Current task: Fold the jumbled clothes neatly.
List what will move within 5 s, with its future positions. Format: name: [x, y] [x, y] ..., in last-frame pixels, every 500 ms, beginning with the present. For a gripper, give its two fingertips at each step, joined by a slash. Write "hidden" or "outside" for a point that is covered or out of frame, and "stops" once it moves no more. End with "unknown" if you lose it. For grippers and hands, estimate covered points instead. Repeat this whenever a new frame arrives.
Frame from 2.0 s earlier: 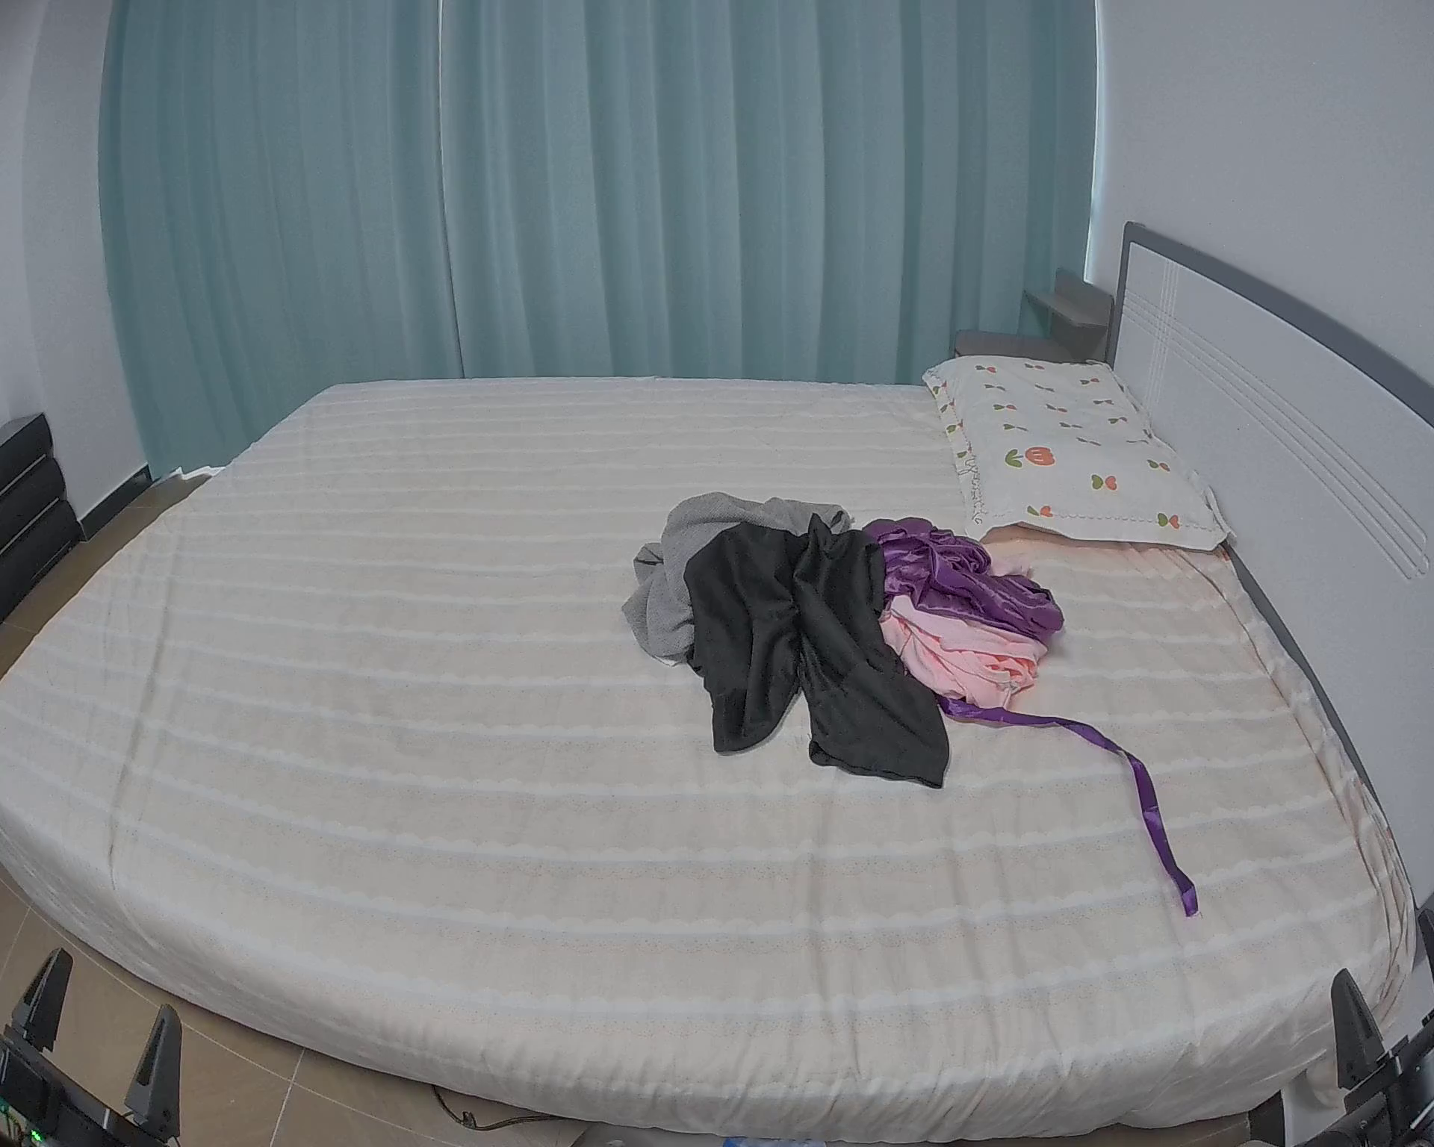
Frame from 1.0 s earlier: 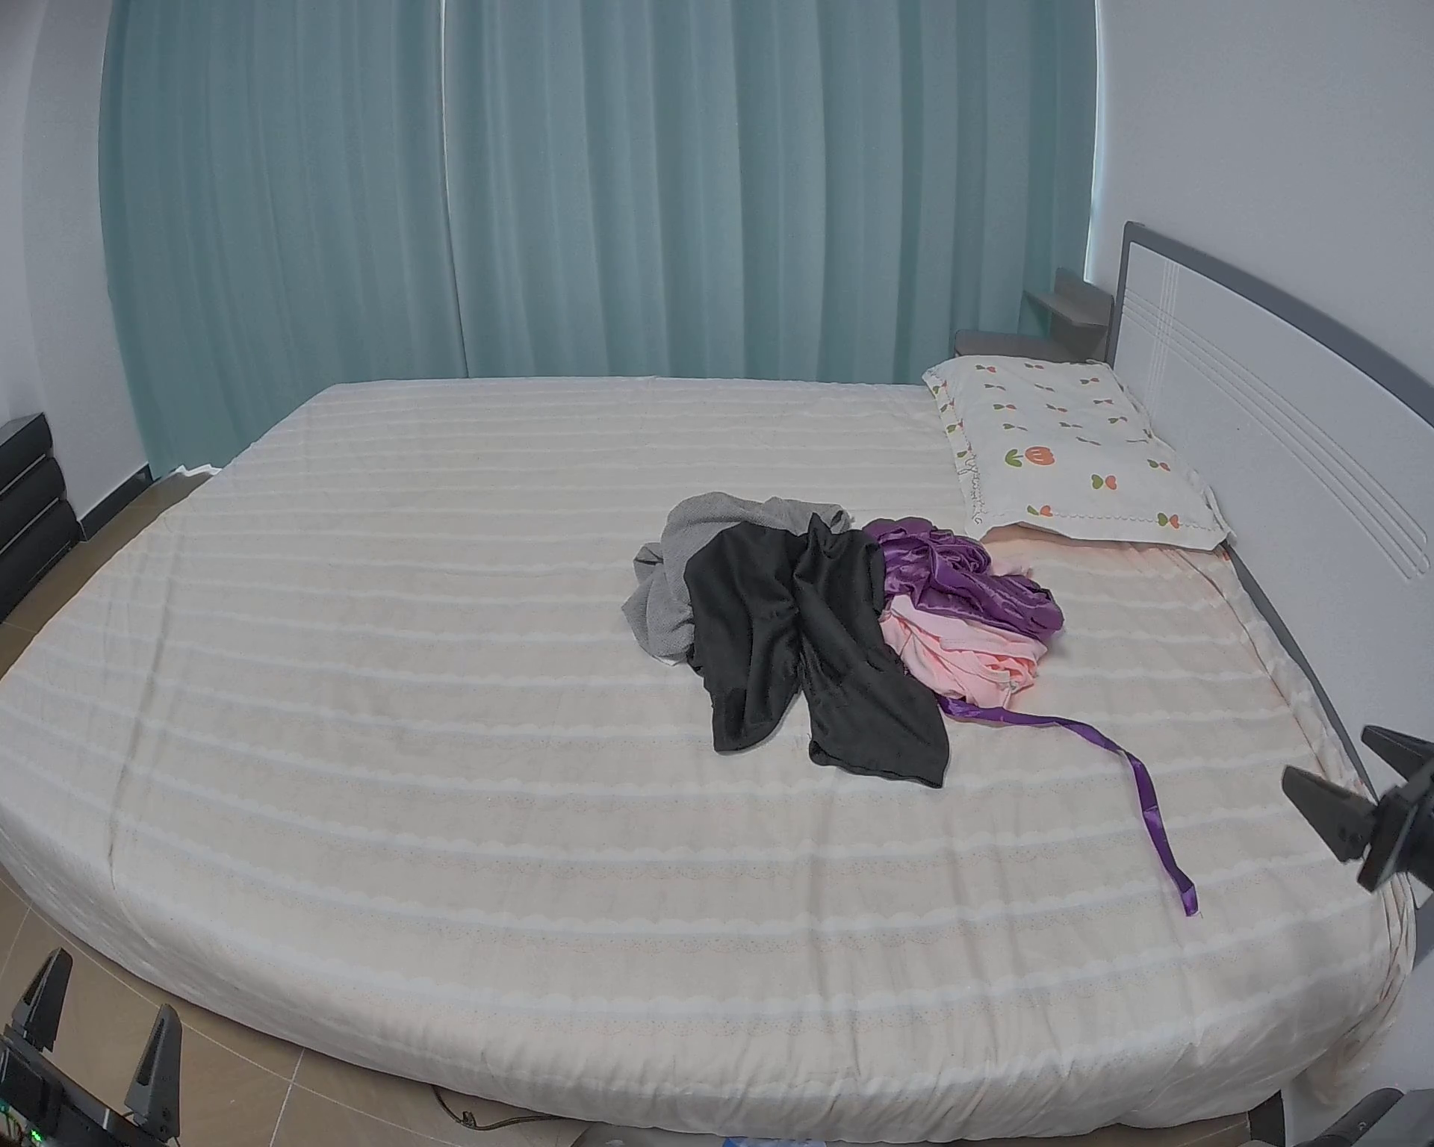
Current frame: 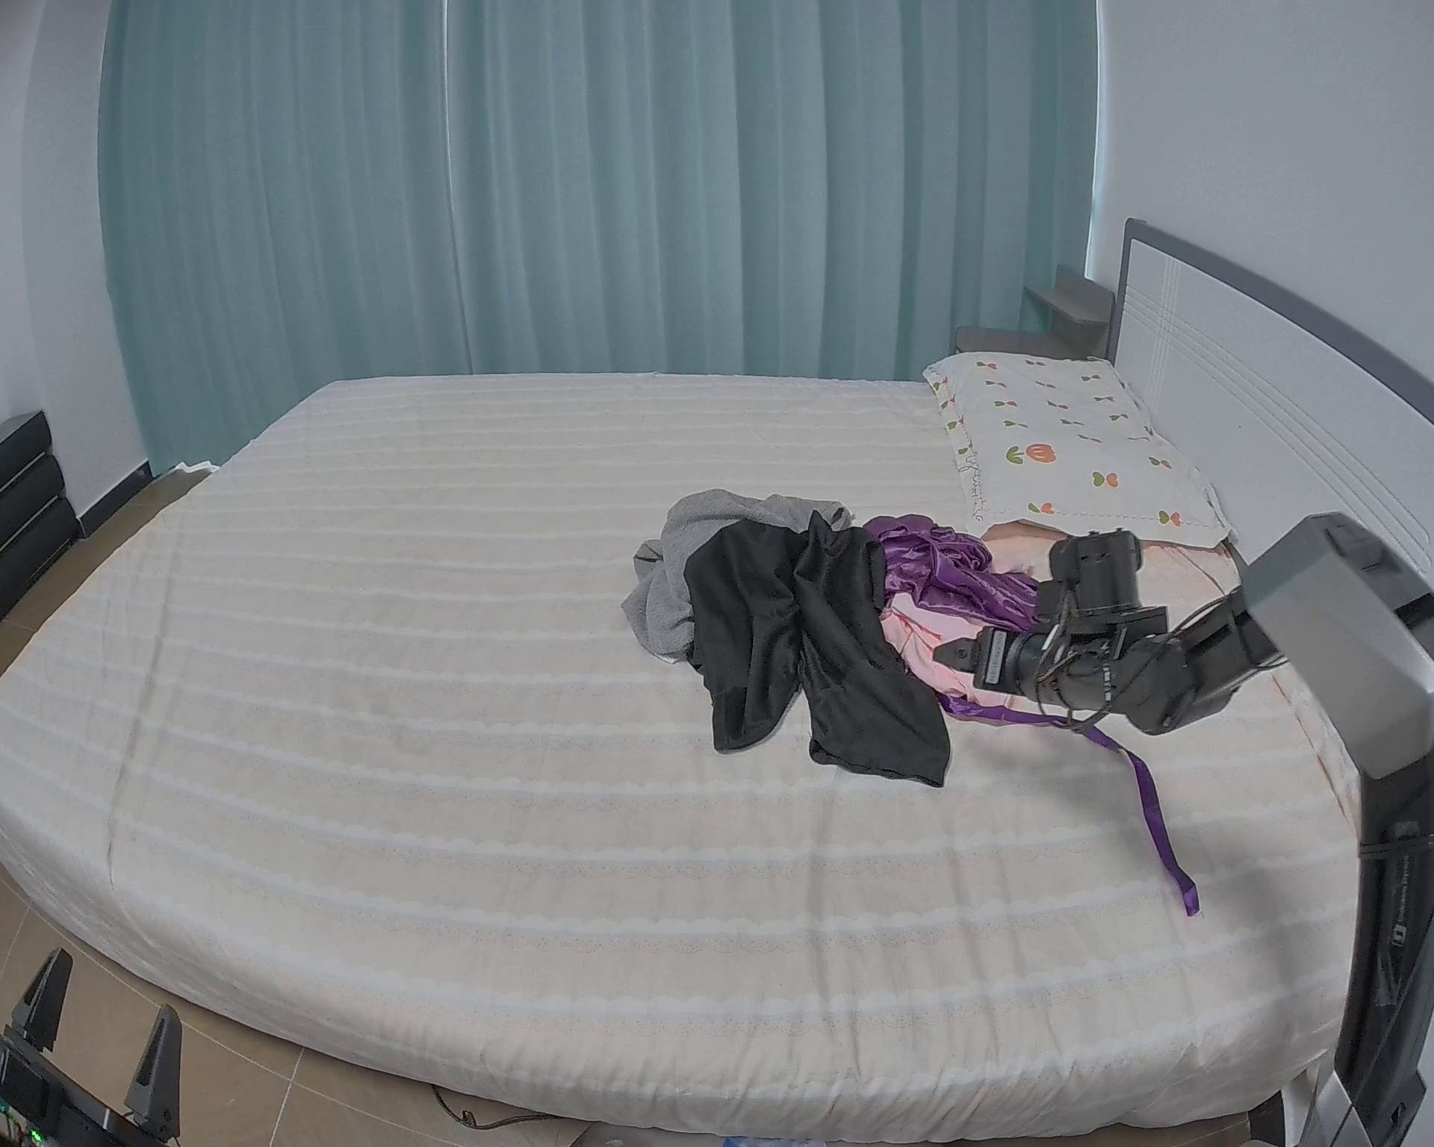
black T-shirt: [811, 645] [811, 645] [811, 645] [811, 645] [820, 652] [863, 688] [897, 689] [932, 690] [945, 683] [943, 672] [941, 661]
robot's left gripper: [70, 955]/[171, 1010] [70, 955]/[171, 1010] [70, 955]/[171, 1010] [70, 955]/[171, 1010] [70, 955]/[171, 1010] [70, 955]/[171, 1010] [73, 953]/[180, 1018] [21, 874]/[118, 944] [190, 865]/[294, 936] [374, 850]/[480, 895] [571, 849]/[684, 880]
robot's right gripper: [941, 657]/[1023, 674] [898, 726]/[975, 745] [871, 729]/[947, 746] [898, 743]/[903, 745] [932, 722]/[938, 726] [972, 605]/[977, 610] [1055, 492]/[1058, 500] [1068, 484]/[1070, 492] [1069, 466]/[1072, 474] [1059, 429]/[1062, 437] [1040, 408]/[1042, 416]

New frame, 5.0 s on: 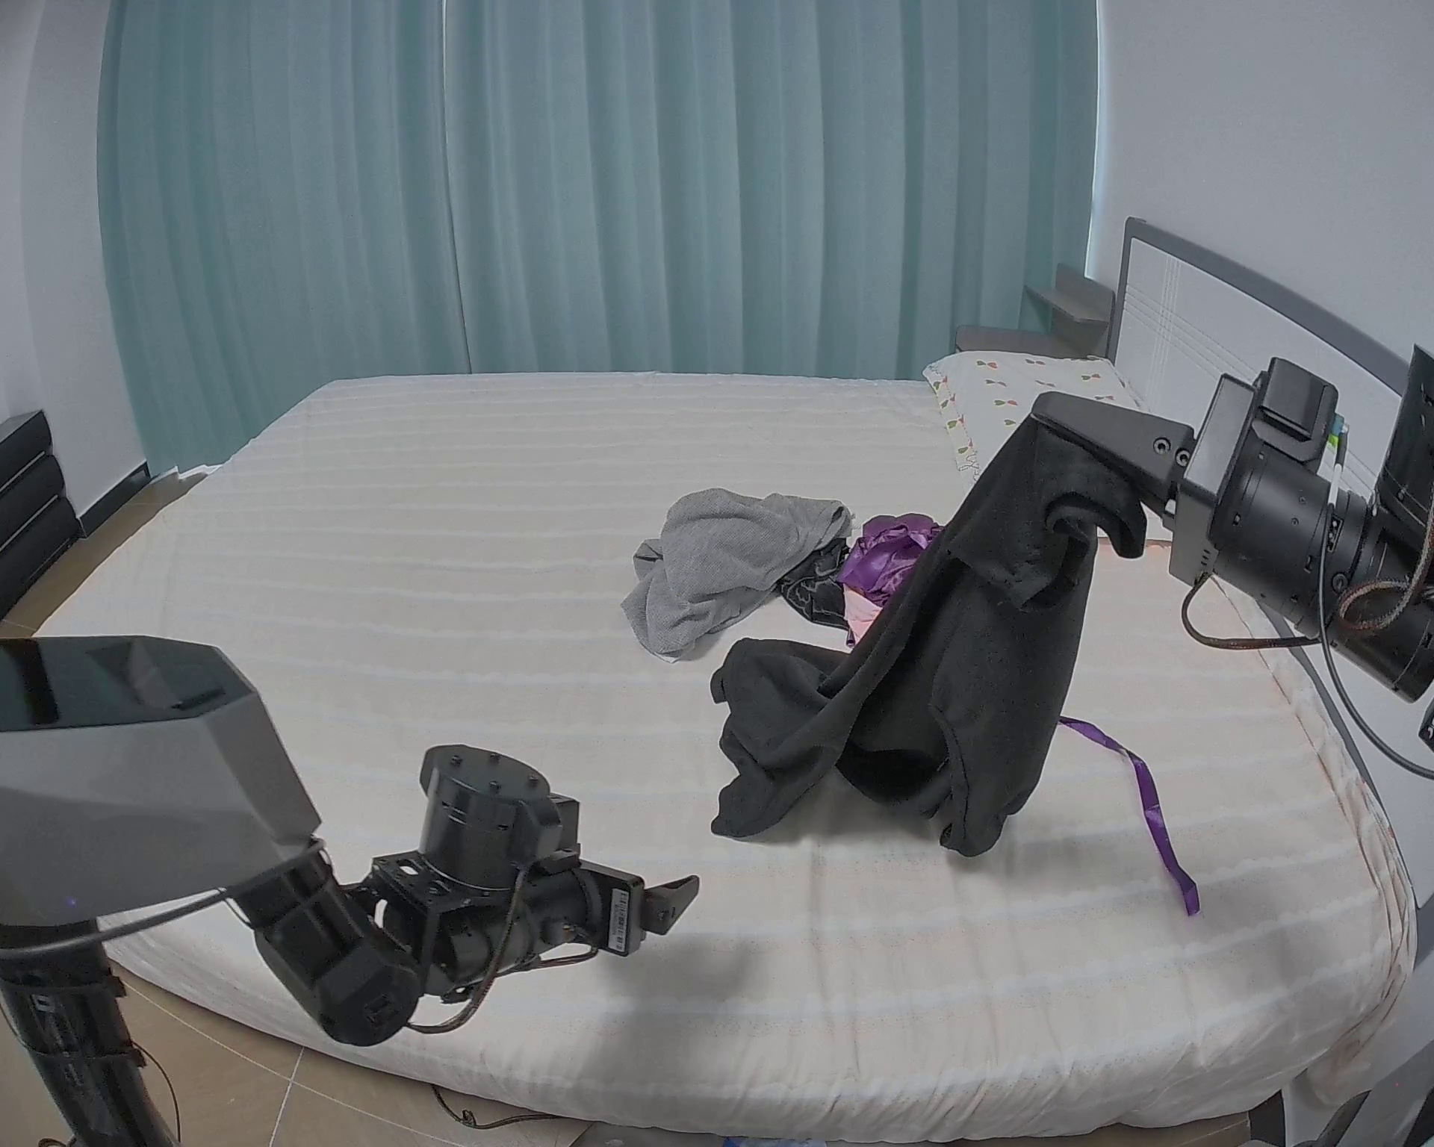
black T-shirt: [941, 661] [938, 655] [937, 645] [938, 652] [941, 670] [842, 718] [786, 776] [773, 799] [768, 784] [766, 775] [791, 773]
robot's left gripper: [571, 849]/[684, 880] [665, 821]/[771, 845] [707, 798]/[808, 816] [721, 796]/[728, 797] [611, 656]/[619, 654] [496, 528]/[503, 523] [556, 692]/[562, 687] [562, 763]/[568, 758] [563, 770]/[569, 764] [561, 763]/[567, 757] [556, 742]/[562, 736]
robot's right gripper: [1040, 408]/[1042, 416] [1034, 399]/[1037, 407] [1024, 384]/[1027, 392] [1059, 385]/[1061, 393] [1088, 379]/[1091, 385] [1067, 395]/[1071, 402] [939, 604]/[944, 609] [932, 649]/[936, 655] [927, 674]/[931, 679] stops

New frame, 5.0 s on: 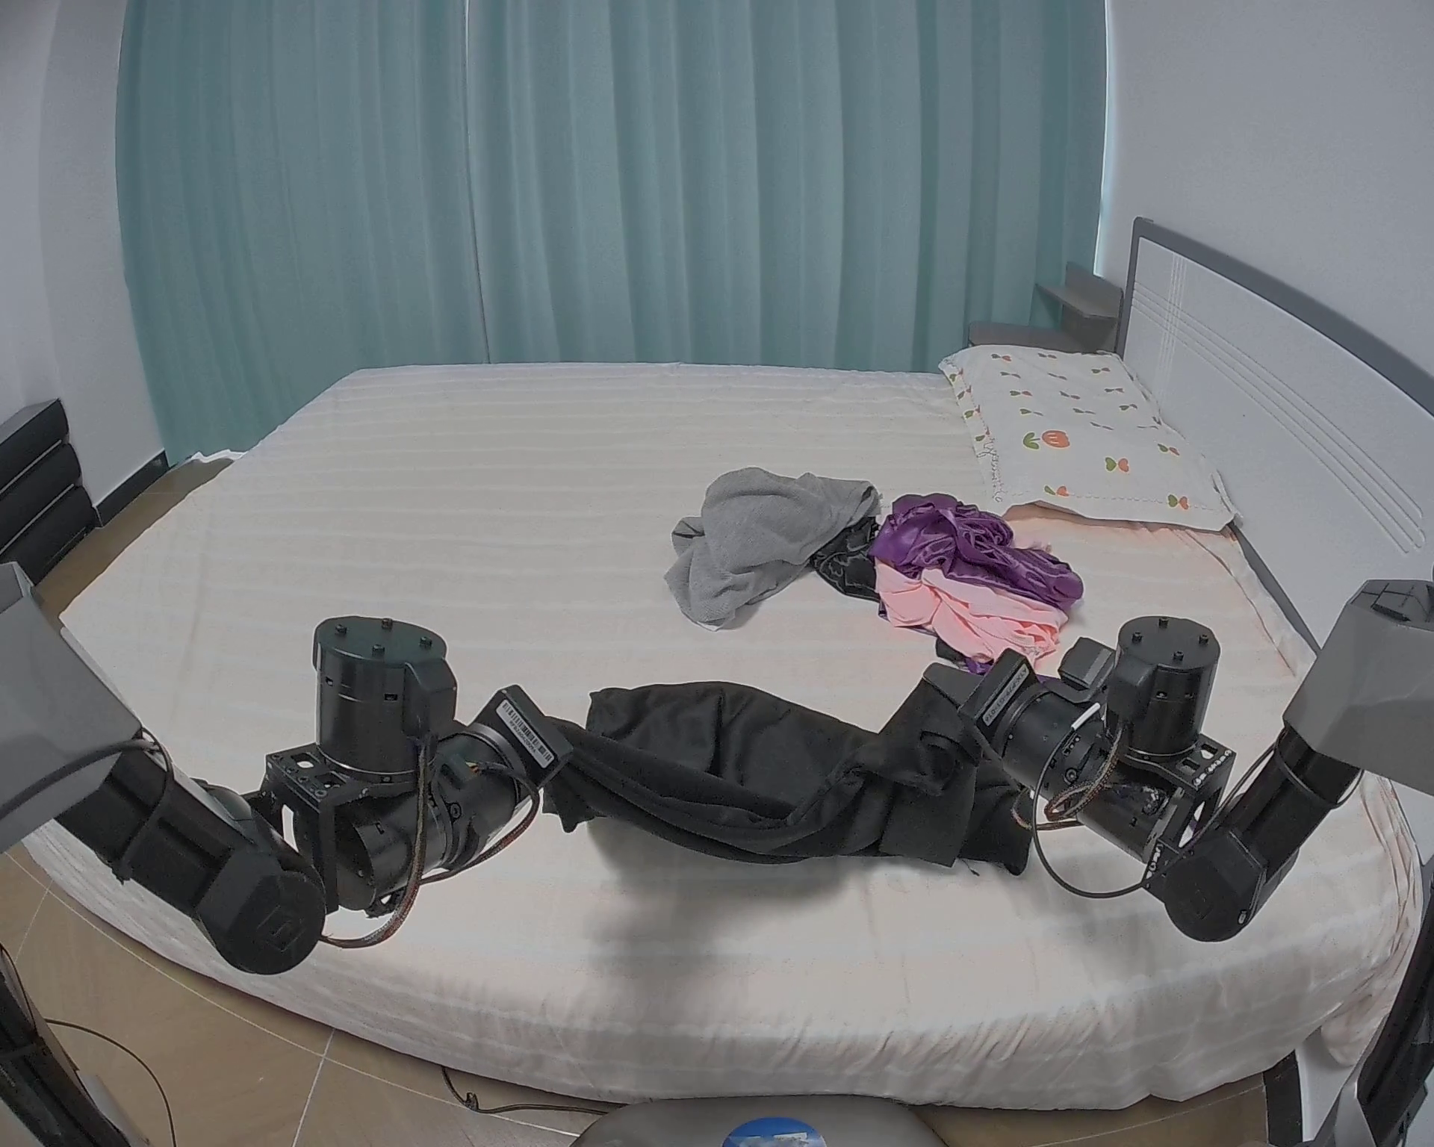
black T-shirt: [791, 773] [822, 775] [836, 783] [836, 787] [835, 790] [830, 796] [825, 802] [813, 730] [802, 659] [778, 689] [792, 742]
robot's left gripper: [556, 742]/[562, 736] [549, 733]/[554, 727] [544, 731]/[549, 725] [533, 720]/[538, 714] [526, 713]/[532, 707] [517, 707]/[522, 701] [504, 739]/[509, 733] [452, 734]/[457, 728] [387, 536]/[392, 527] [465, 457]/[470, 450] [514, 543]/[520, 537]
robot's right gripper: [932, 675]/[936, 680] [933, 676]/[937, 682] [934, 670]/[938, 675] [935, 670]/[939, 676] [934, 663]/[938, 669] [922, 647]/[927, 652] [965, 678]/[970, 681] [1077, 602]/[1080, 607] [1256, 311]/[1257, 320] [1112, 291]/[1117, 297] [1031, 405]/[1037, 408]

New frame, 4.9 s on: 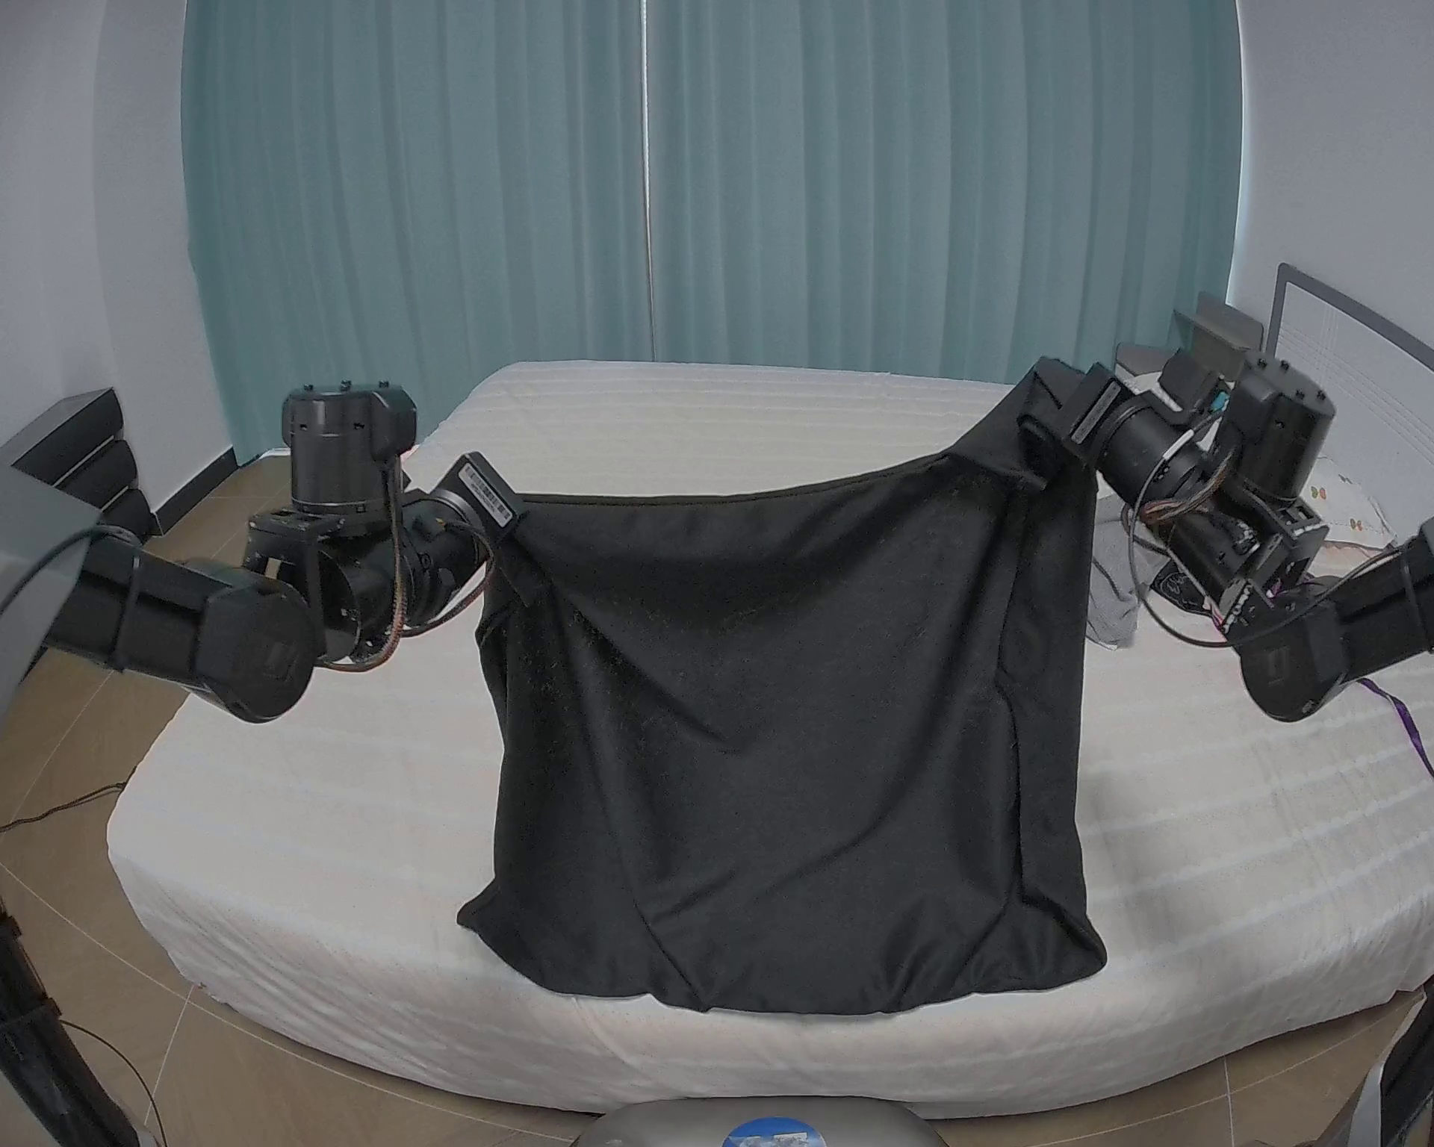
black T-shirt: [795, 730] [780, 791] [780, 812] [780, 834] stops
robot's left gripper: [504, 522]/[509, 516] [540, 617]/[545, 613] [537, 700]/[606, 642] [504, 702]/[569, 642] [493, 754]/[559, 697] [460, 758]/[511, 680] [465, 793]/[507, 705] [465, 792]/[507, 704] [464, 798]/[507, 711] [461, 806]/[504, 720] [461, 810]/[506, 725]
robot's right gripper: [1043, 374]/[1049, 378] [997, 492]/[1003, 495] [936, 581]/[996, 611] [955, 554]/[1018, 601] [971, 619]/[1035, 663] [951, 667]/[1021, 709] [930, 724]/[1006, 760] [937, 749]/[980, 766] [992, 745]/[997, 747] [1030, 729]/[1042, 736] [998, 693]/[1064, 734]

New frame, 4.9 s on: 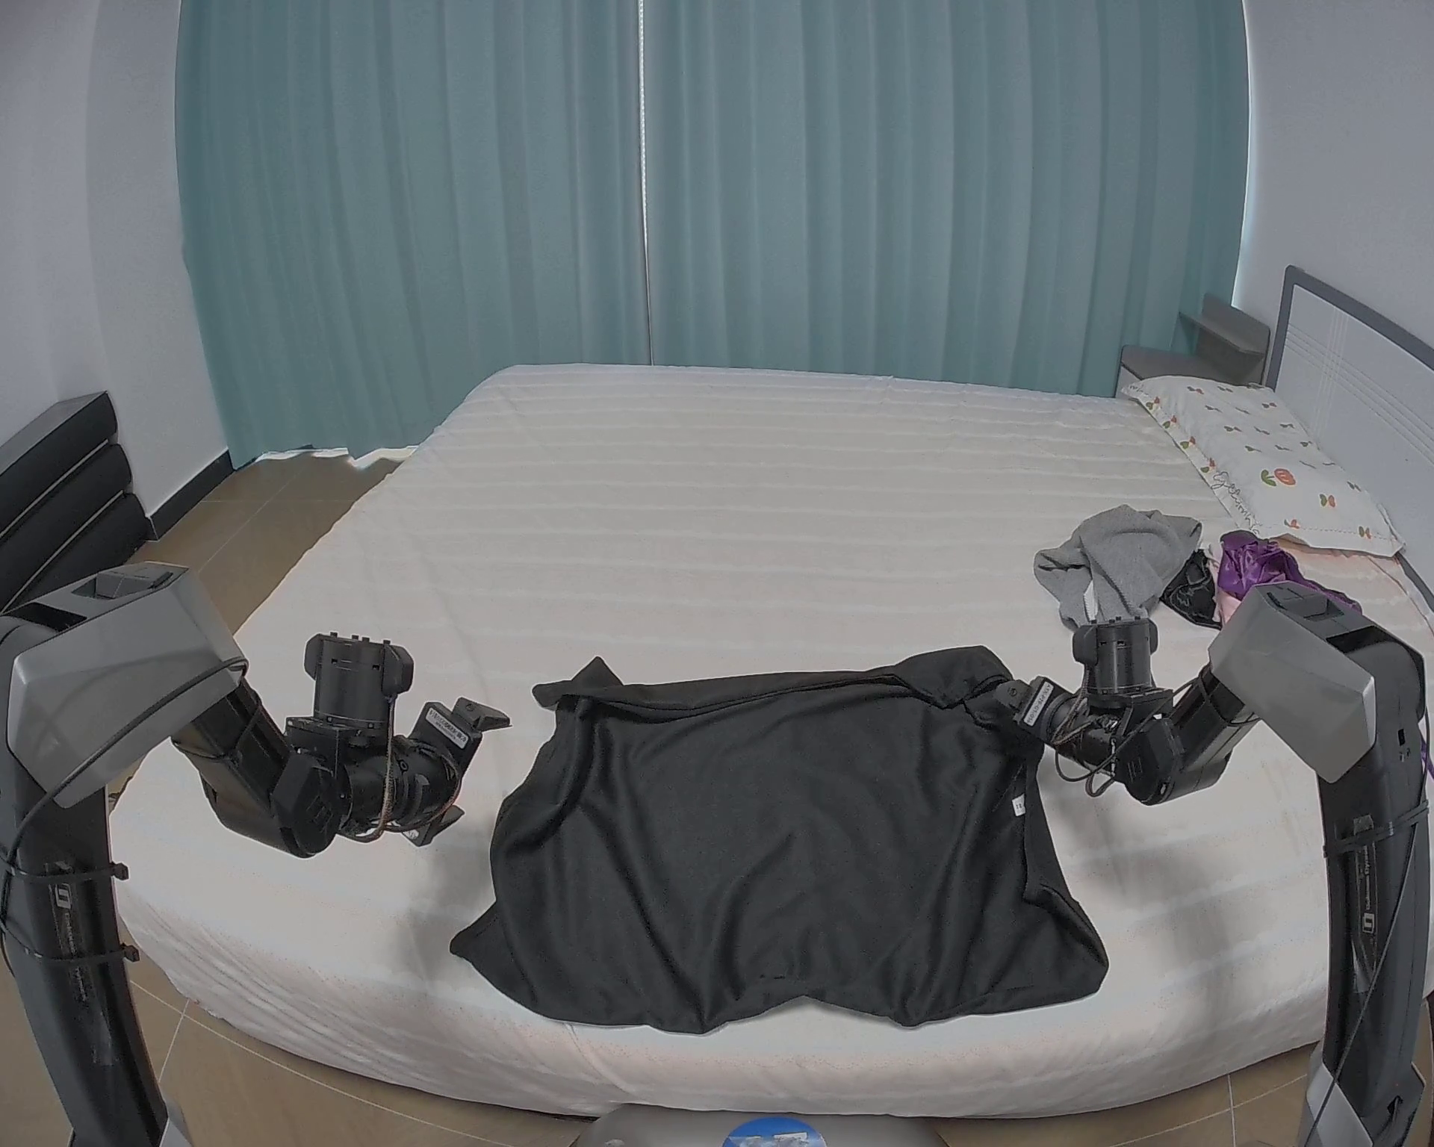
black T-shirt: [784, 840] [784, 840] [787, 840] [791, 840] [794, 831] [803, 809] [828, 792] [834, 789] [798, 790] [765, 791] [751, 776]
robot's left gripper: [460, 810]/[505, 725] [465, 811]/[511, 725] [467, 813]/[513, 728] [467, 816]/[513, 730] [469, 818]/[516, 733] [462, 831]/[510, 745] [453, 864]/[518, 793] [475, 879]/[542, 808] [494, 881]/[562, 808] [490, 882]/[559, 809] [459, 903]/[531, 833]
robot's right gripper: [1003, 696]/[1069, 738] [960, 736]/[1033, 766] [1025, 722]/[1095, 757] [1093, 690]/[1156, 731] [1041, 694]/[1105, 736] [1017, 688]/[1087, 732] [1018, 722]/[1077, 784] [1029, 735]/[1086, 797] [1030, 741]/[1087, 803] [1026, 751]/[1085, 812] [1020, 761]/[1080, 820]

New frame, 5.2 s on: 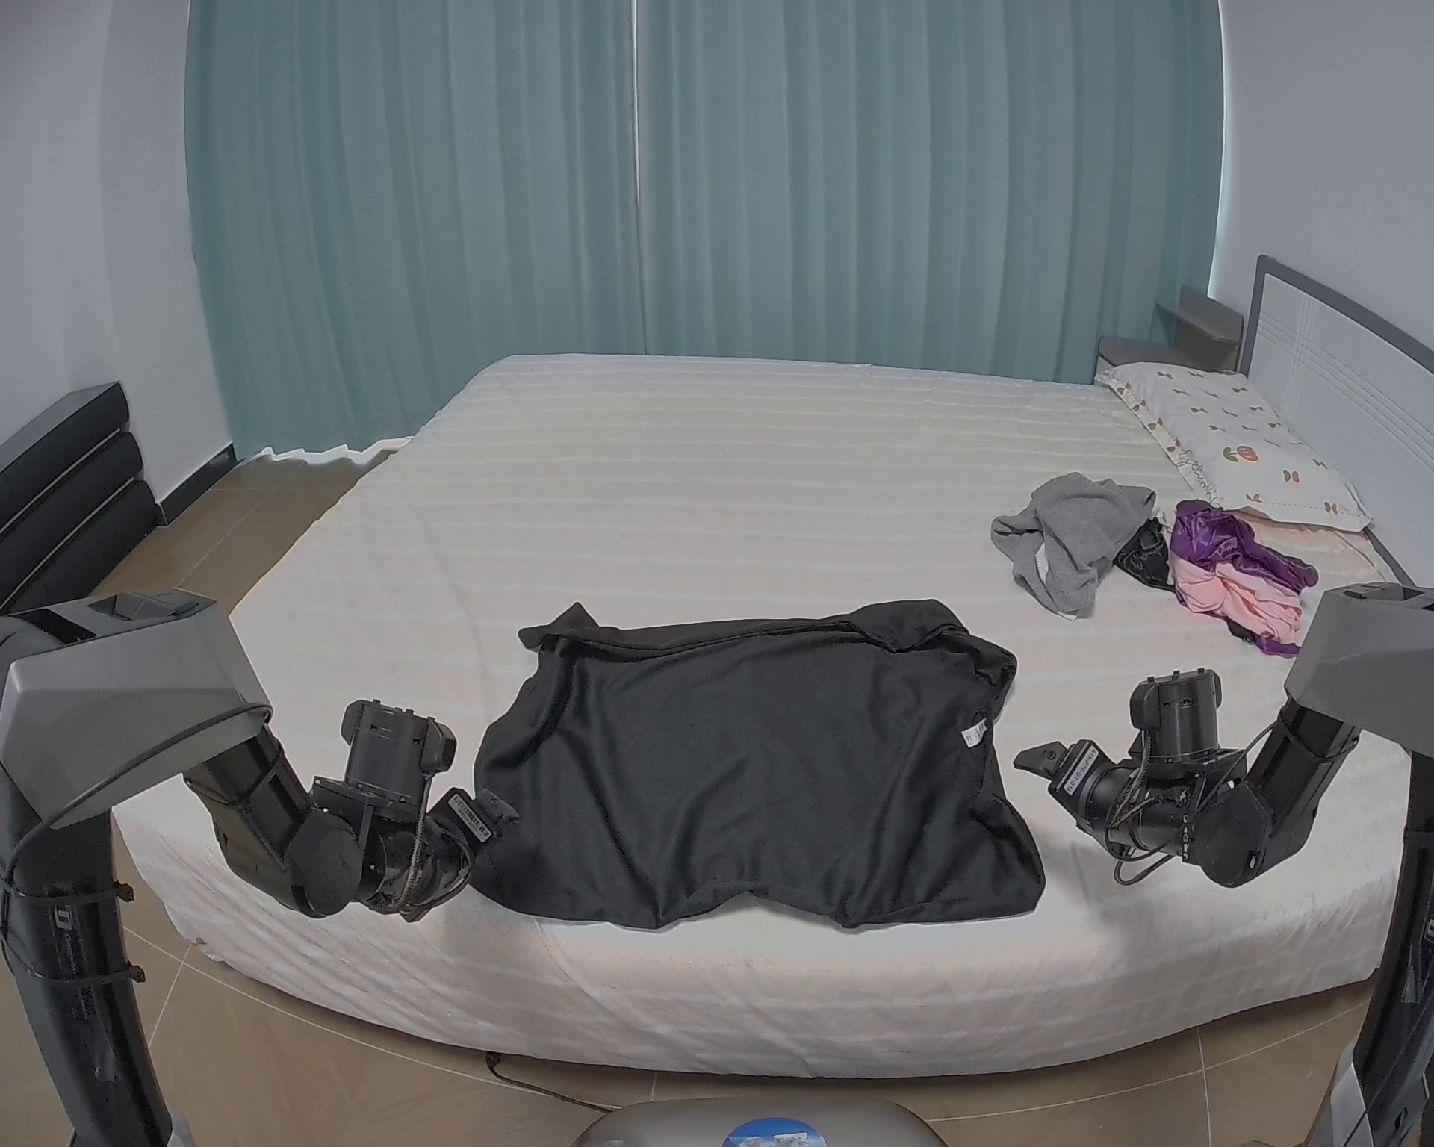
black T-shirt: [748, 766] [748, 766] [748, 766] [746, 766] [744, 766] [745, 764] [752, 748] [756, 724] stops
robot's left gripper: [441, 889]/[510, 820] [408, 868]/[479, 810] [439, 860]/[443, 857] [407, 870]/[412, 867] [400, 858]/[404, 856] [401, 856]/[405, 853] [395, 835]/[399, 832] [398, 781]/[401, 777] [408, 778]/[411, 774] [412, 785]/[415, 781] [413, 789]/[416, 785]
robot's right gripper: [1020, 763]/[1080, 822] [1018, 767]/[1079, 825] [1016, 779]/[1079, 833] [1008, 799]/[1076, 844] [974, 790]/[1051, 819] [1000, 796]/[1015, 799] [1061, 742]/[1065, 745] [1051, 658]/[1055, 662] [1035, 632]/[1038, 636] [999, 651]/[1054, 703] [954, 757]/[1021, 796]

